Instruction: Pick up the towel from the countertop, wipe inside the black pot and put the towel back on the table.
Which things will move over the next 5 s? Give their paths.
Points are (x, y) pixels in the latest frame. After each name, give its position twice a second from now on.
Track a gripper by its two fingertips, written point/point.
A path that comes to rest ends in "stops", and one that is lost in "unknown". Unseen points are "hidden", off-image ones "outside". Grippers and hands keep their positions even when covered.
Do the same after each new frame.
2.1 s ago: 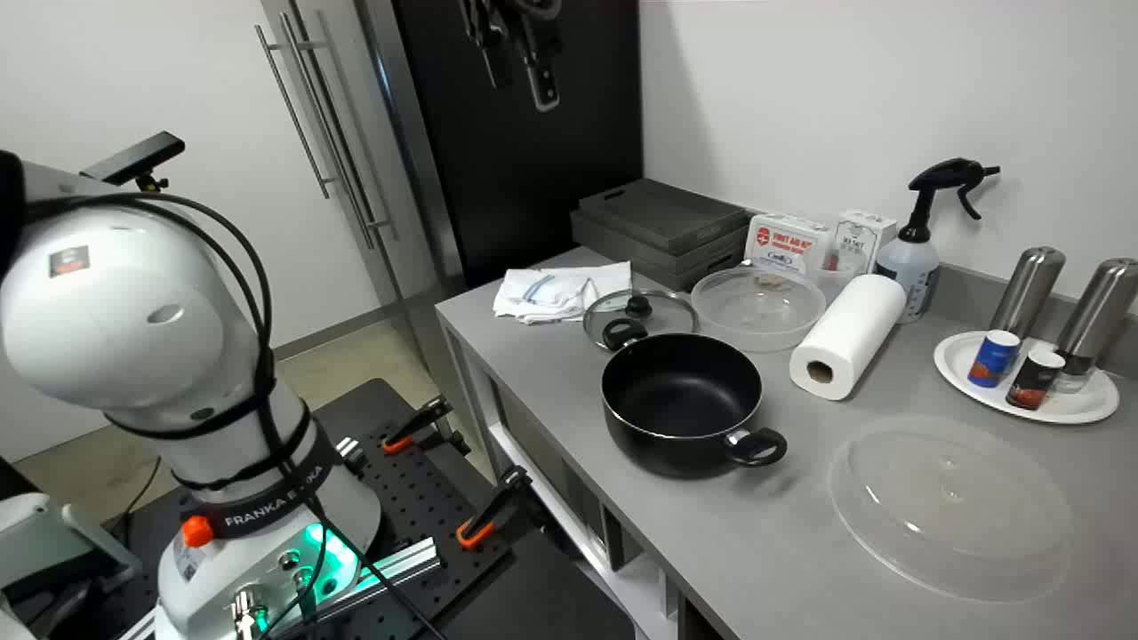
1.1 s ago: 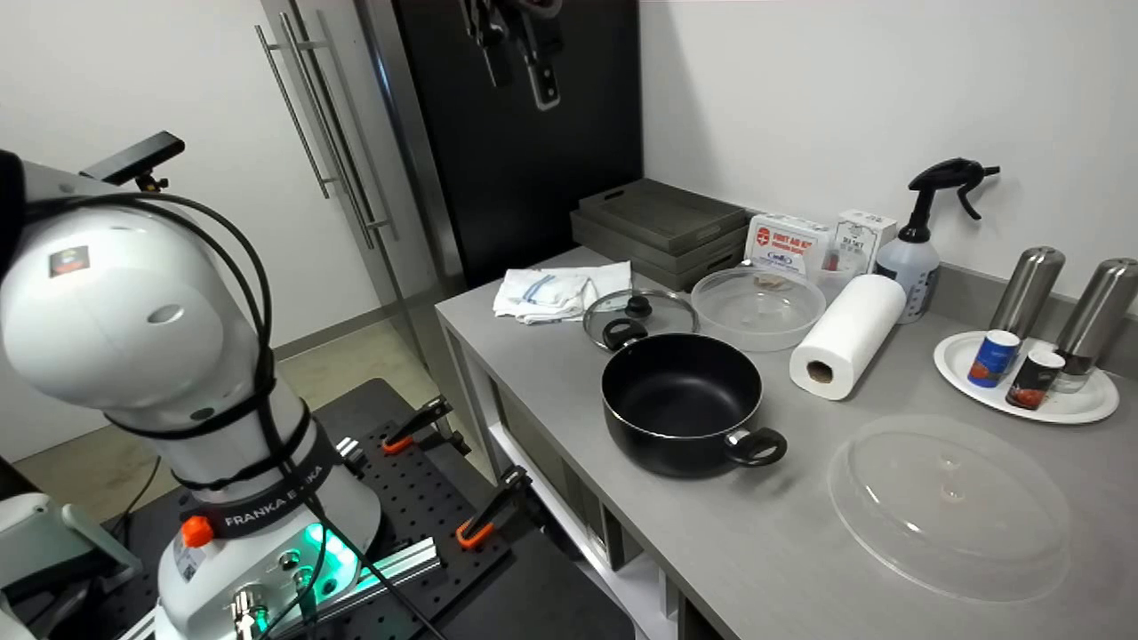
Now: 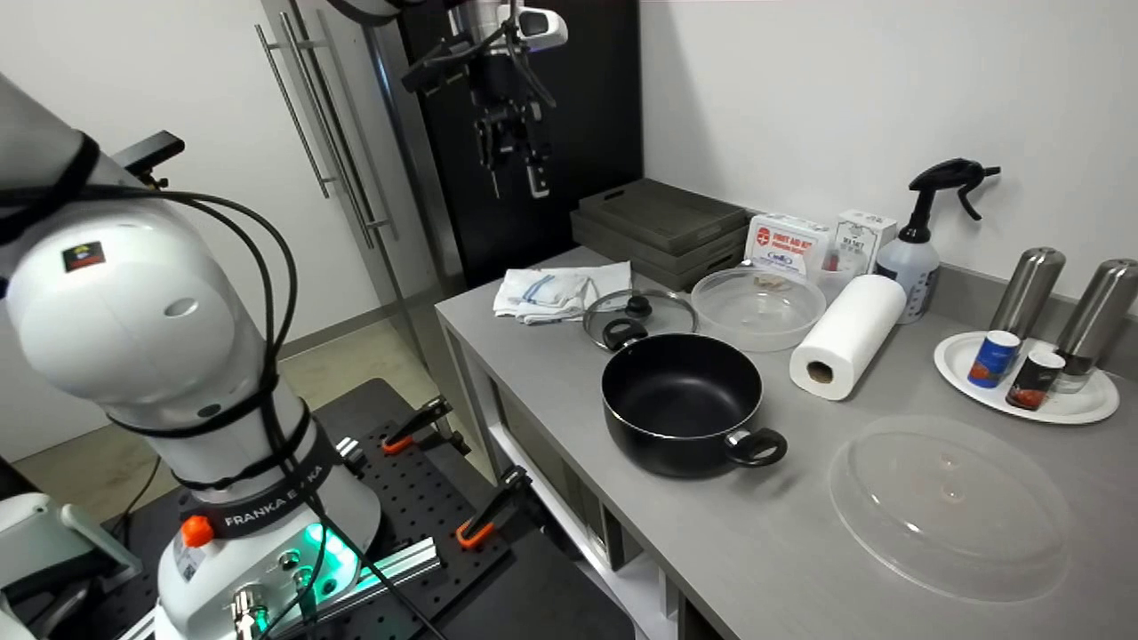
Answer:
gripper: (544, 195)/(511, 198) (547, 217)/(514, 230) (549, 234)/(513, 251) (556, 237)/(516, 251) (551, 235)/(510, 246) (549, 241)/(508, 252) (534, 252)/(495, 262) (534, 261)/(497, 268) (542, 278)/(505, 284) (558, 290)/(522, 294) (566, 292)/(532, 294)

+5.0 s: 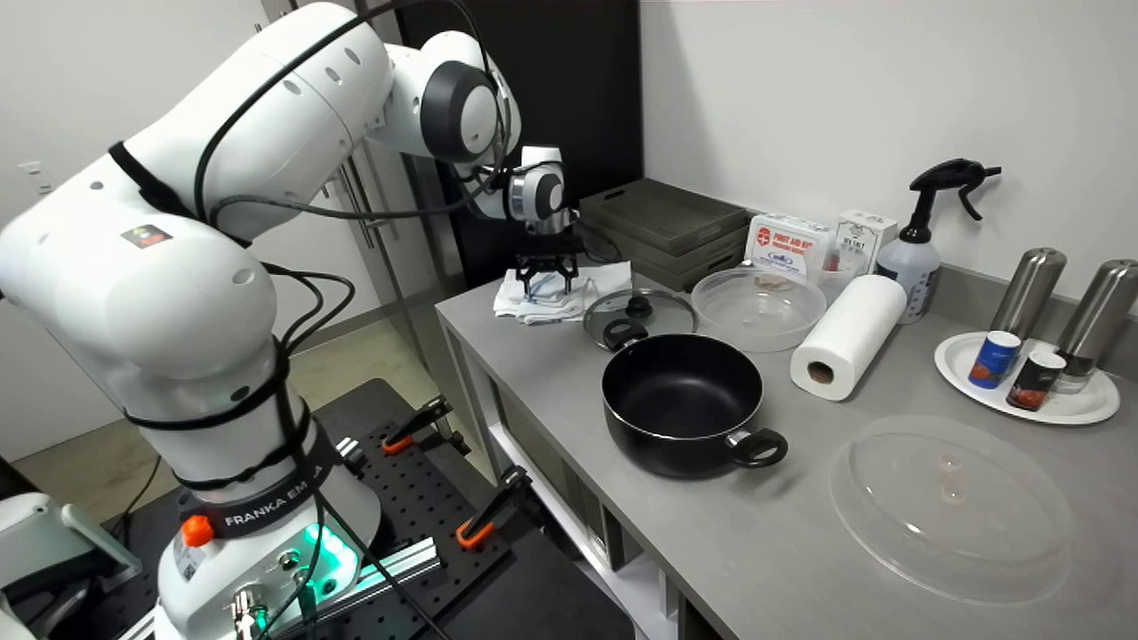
white towel with blue stripes: (549, 290) (549, 290) (549, 290) (549, 290) (546, 292) (545, 291) (544, 290) (536, 268) (540, 236) (556, 220) (573, 216)
gripper: (566, 292)/(532, 294) (566, 285)/(532, 288) (570, 292)/(535, 294) (574, 295)/(540, 297) (568, 295)/(534, 298) (555, 297)/(540, 298) (548, 294)/(544, 294) (536, 269)/(531, 269) (534, 235)/(530, 235) (550, 222)/(545, 222) (561, 217)/(556, 217)

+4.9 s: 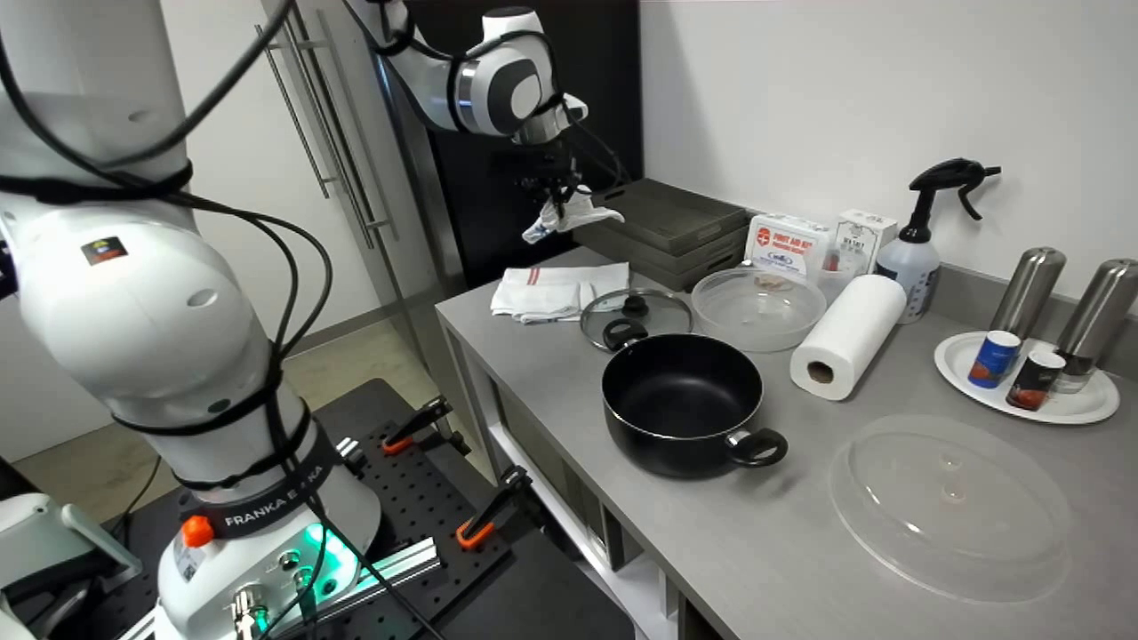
white towel with blue stripes: (571, 215) (589, 223) (605, 244) (622, 270) (638, 295) (639, 308) (645, 334) (659, 364) (677, 384) (668, 401) (665, 409)
gripper: (560, 217)/(555, 218) (573, 223)/(567, 222) (588, 248)/(583, 247) (612, 282)/(608, 278) (617, 290)/(613, 286) (616, 295)/(612, 291) (611, 329)/(607, 325) (631, 354)/(627, 350) (655, 377)/(651, 373) (649, 397)/(646, 393) (643, 418)/(640, 414)

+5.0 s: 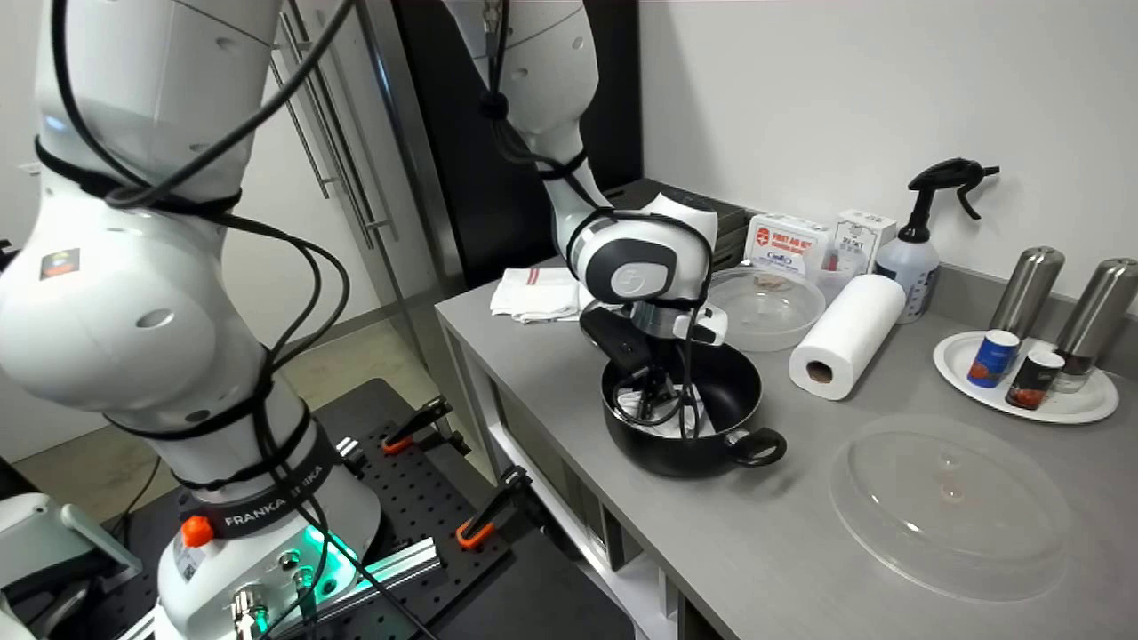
white towel with blue stripes: (665, 409) (669, 412) (669, 412) (687, 408) (711, 404) (721, 410) (694, 420) (651, 412) (641, 405) stops
black pot: (683, 404) (683, 404) (683, 404) (684, 404) (690, 405) (706, 409) (702, 414) (678, 411) (669, 407) stops
gripper: (643, 418)/(640, 414) (645, 434)/(641, 430) (645, 435)/(642, 430) (672, 430)/(668, 426) (697, 421)/(693, 417) (720, 438)/(716, 434) (663, 445)/(659, 441) (621, 420)/(616, 417) (611, 395)/(607, 392) (618, 389)/(614, 385) (632, 393)/(627, 390)

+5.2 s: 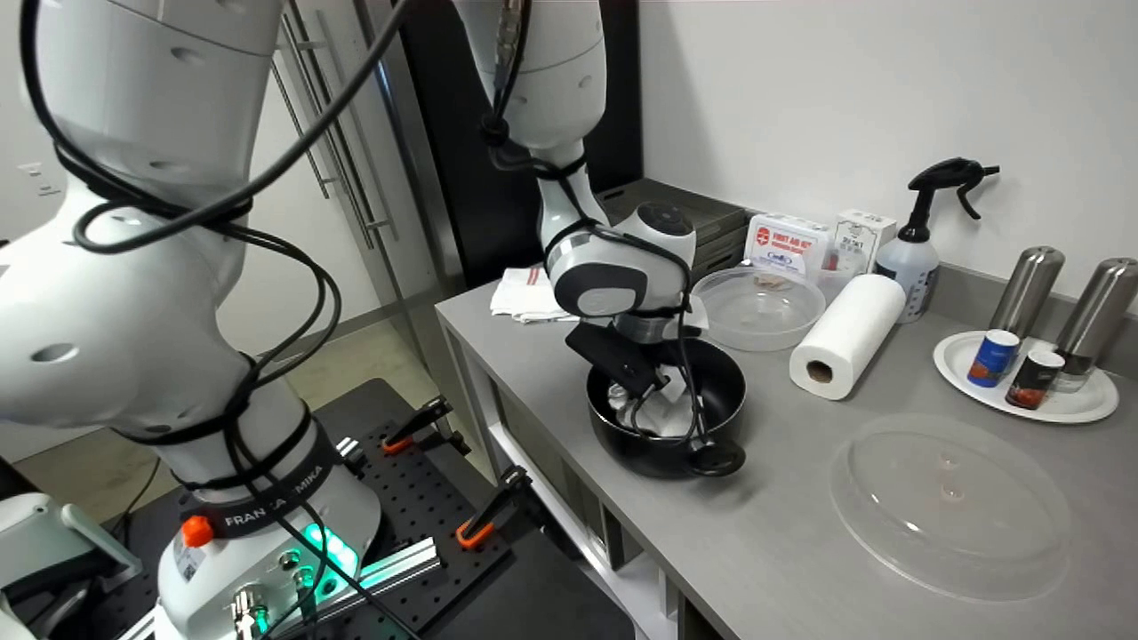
white towel with blue stripes: (651, 402) (655, 400) (672, 398) (694, 399) (710, 406) (702, 409) (682, 407) (698, 413) (722, 423) (684, 428) (672, 433)
black pot: (667, 405) (667, 405) (667, 405) (673, 408) (684, 416) (690, 421) (686, 419) (685, 421) (695, 427) stops
gripper: (630, 397)/(625, 393) (628, 409)/(624, 406) (643, 403)/(639, 400) (673, 406)/(669, 402) (691, 417)/(687, 413) (682, 416)/(678, 413) (646, 412)/(642, 408) (665, 423)/(661, 419) (703, 445)/(699, 441) (656, 441)/(652, 437) (641, 445)/(636, 441)

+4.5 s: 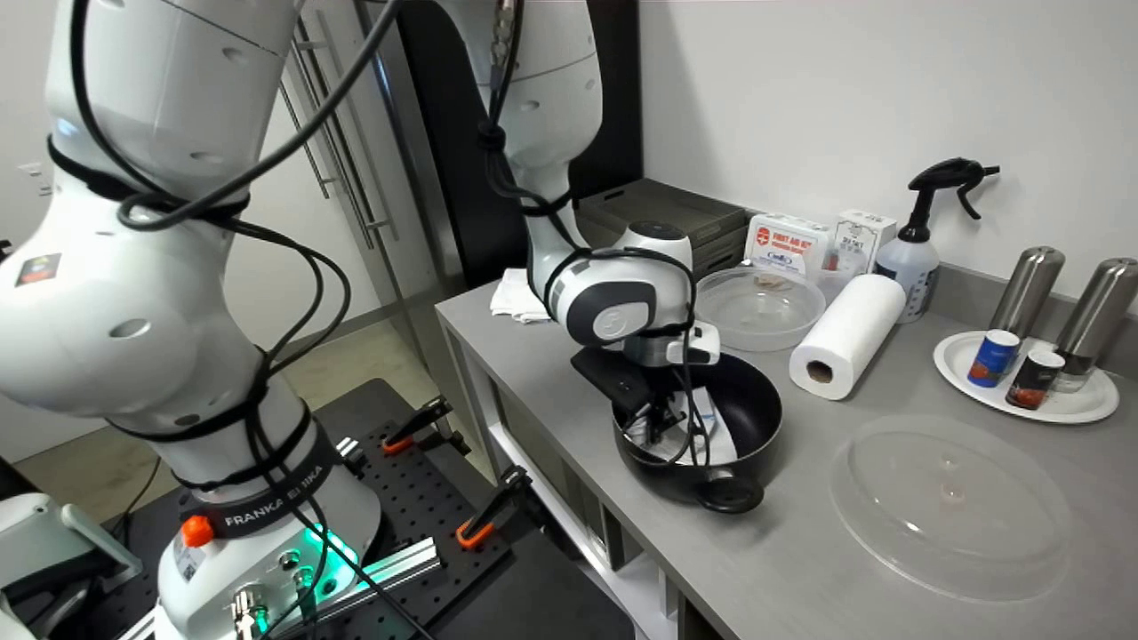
white towel with blue stripes: (681, 428) (671, 433) (672, 435) (674, 435) (674, 434) (675, 432) (676, 430) (680, 424) (685, 421) (688, 416) (687, 400)
gripper: (652, 440)/(648, 436) (642, 447)/(638, 443) (665, 472)/(660, 468) (655, 464)/(651, 459) (644, 452)/(640, 448) (643, 451)/(639, 447) (646, 443)/(642, 439) (651, 431)/(647, 427) (657, 426)/(652, 422) (659, 423)/(655, 419) (651, 416)/(646, 412)

